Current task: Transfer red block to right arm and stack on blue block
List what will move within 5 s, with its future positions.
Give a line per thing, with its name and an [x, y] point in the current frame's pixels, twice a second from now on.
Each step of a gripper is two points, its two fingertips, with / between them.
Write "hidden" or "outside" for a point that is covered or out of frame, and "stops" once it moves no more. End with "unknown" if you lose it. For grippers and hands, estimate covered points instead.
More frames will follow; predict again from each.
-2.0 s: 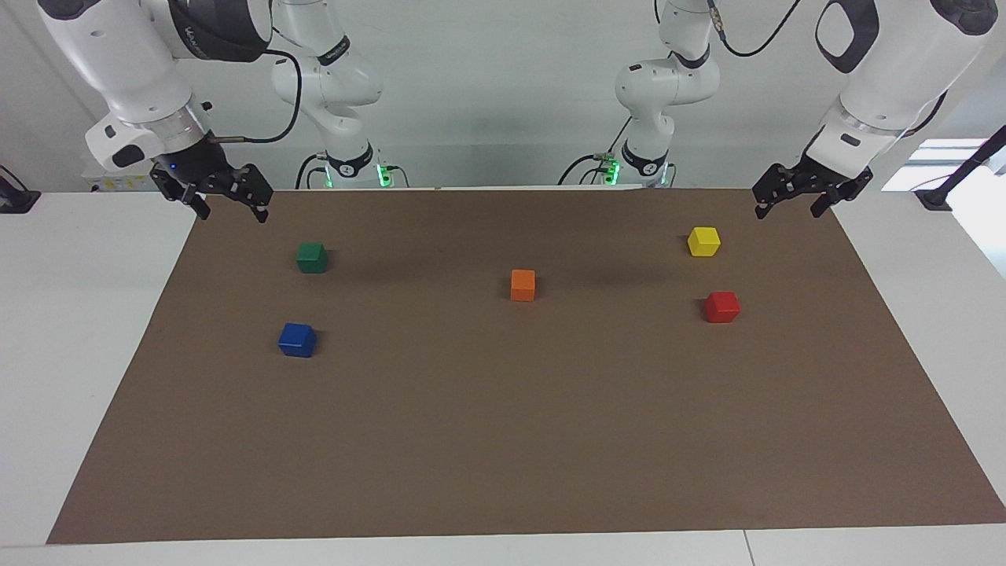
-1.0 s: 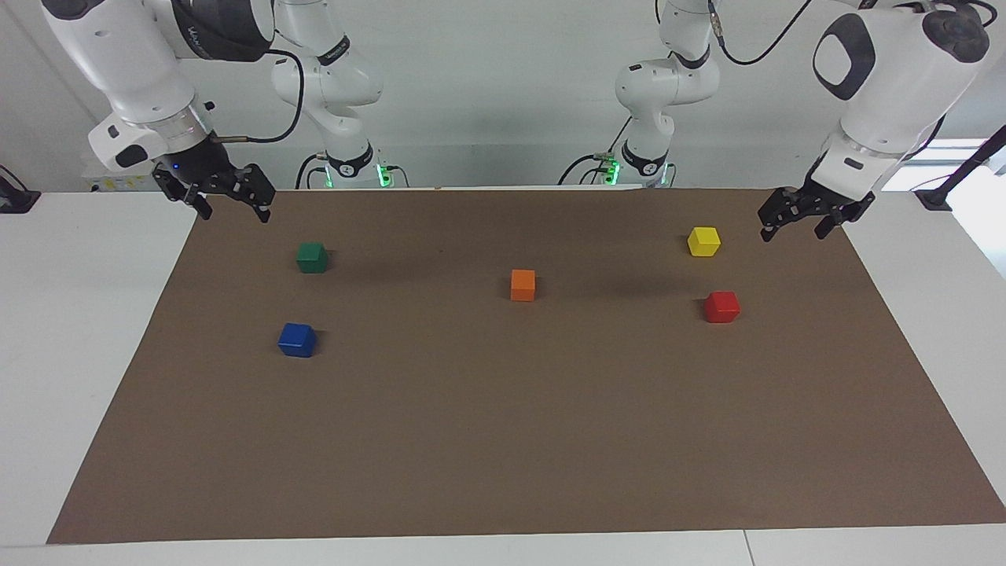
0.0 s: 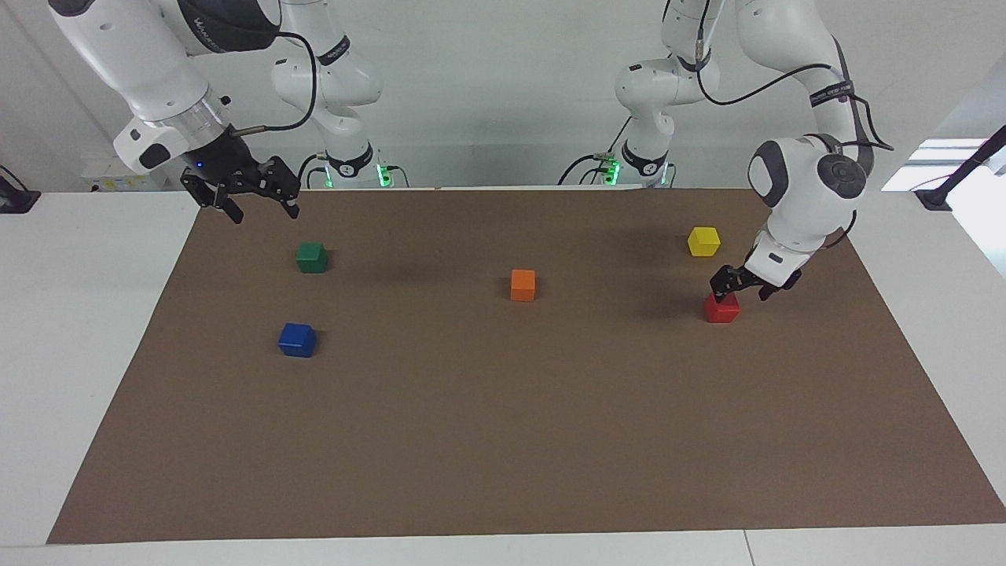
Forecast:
red block: [722, 307] [722, 307] [722, 307] [725, 307] [720, 291] [691, 231] [632, 208] [582, 209] [538, 204] [516, 200] [510, 201]
robot's left gripper: [716, 301]/[757, 299] [712, 305]/[752, 302] [708, 307]/[747, 304] [712, 310]/[734, 307] [710, 300]/[726, 289] [689, 232]/[691, 215] [630, 218]/[624, 194] [574, 225]/[562, 200] [540, 217]/[530, 194] [518, 214]/[507, 192] [515, 216]/[504, 194]
robot's right gripper: [248, 219]/[298, 213] [304, 216]/[342, 191] [386, 206]/[393, 158] [426, 202]/[412, 155] [476, 225]/[454, 191] [509, 225]/[485, 195] [520, 225]/[492, 199] [529, 221]/[502, 195] [529, 222]/[501, 196] [530, 223]/[503, 196] [529, 216]/[513, 199]

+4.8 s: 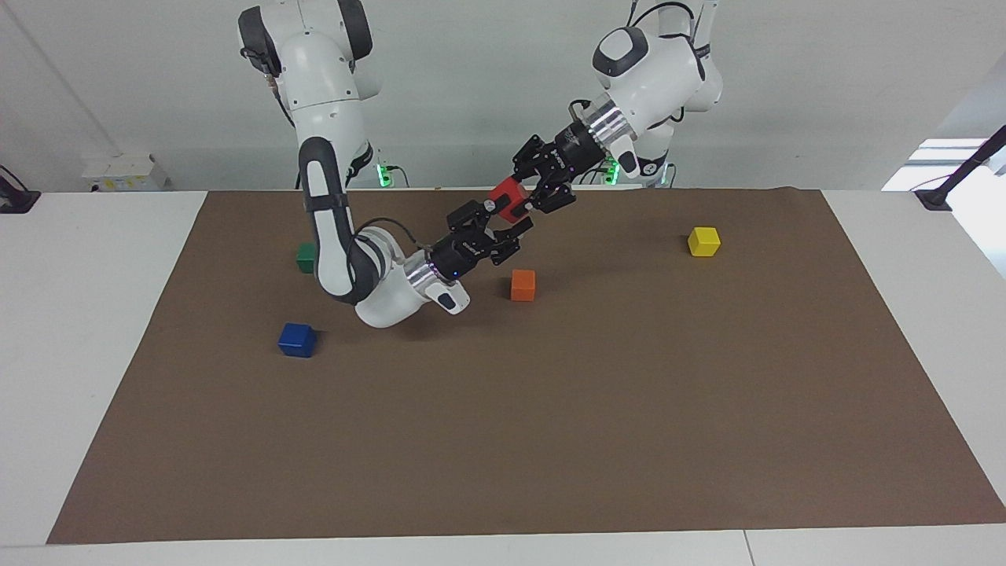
red block: [509, 200] [511, 203] [514, 208] [523, 222] [510, 240] [446, 257] [365, 261] [309, 261] [291, 291] [289, 316] [285, 325]
robot's left gripper: [513, 214]/[502, 192] [516, 216]/[505, 195] [526, 221]/[506, 184] [559, 230]/[540, 192] [642, 231]/[623, 194] [679, 221]/[683, 197] [728, 219]/[765, 207] [752, 217]/[797, 206] [772, 221]/[819, 210] [752, 222]/[800, 212] [748, 223]/[797, 216]
robot's right gripper: [531, 220]/[508, 197] [530, 217]/[514, 200] [534, 224]/[518, 207] [540, 236]/[529, 217] [528, 261]/[526, 241] [444, 277]/[454, 260] [353, 280]/[376, 269] [284, 273]/[312, 268] [271, 308]/[300, 306] [275, 331]/[302, 330] [268, 336]/[294, 336]

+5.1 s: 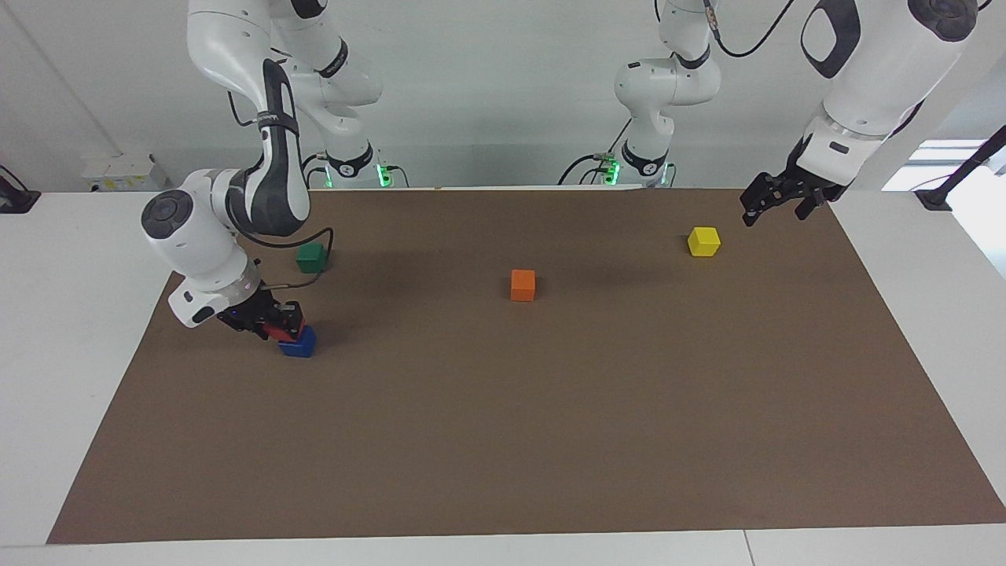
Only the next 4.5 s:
robot's left gripper: [749, 222]/[798, 215] [752, 219]/[802, 214] [748, 219]/[798, 215] [735, 211]/[785, 207] [739, 208]/[789, 204] [742, 208]/[791, 204] [744, 197]/[794, 193] stops
robot's right gripper: [268, 336]/[295, 336] [269, 339]/[295, 338] [270, 339]/[296, 339] [273, 339]/[301, 339] [264, 336]/[308, 335] [244, 310]/[293, 308] [229, 235]/[283, 231] [215, 210]/[270, 208] stops

